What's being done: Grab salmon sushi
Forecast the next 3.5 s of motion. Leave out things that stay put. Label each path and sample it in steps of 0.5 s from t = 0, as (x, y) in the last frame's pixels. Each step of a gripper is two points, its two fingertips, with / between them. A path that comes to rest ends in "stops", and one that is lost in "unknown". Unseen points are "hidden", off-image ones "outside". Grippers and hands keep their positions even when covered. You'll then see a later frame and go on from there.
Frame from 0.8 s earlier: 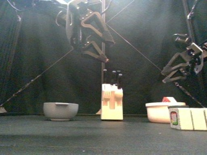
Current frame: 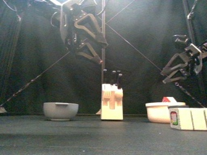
left gripper: (107, 46)/(102, 62) (95, 58)/(90, 70) (78, 52)/(75, 65) (72, 51)/(72, 65) (67, 50)/(68, 65) (66, 52)/(68, 66) stops
right gripper: (162, 74)/(164, 82) (156, 65)/(164, 81) (153, 68)/(167, 83) (157, 81)/(174, 91) (160, 92)/(179, 99) (159, 97)/(178, 103) (159, 100)/(178, 104) (159, 102)/(178, 105)

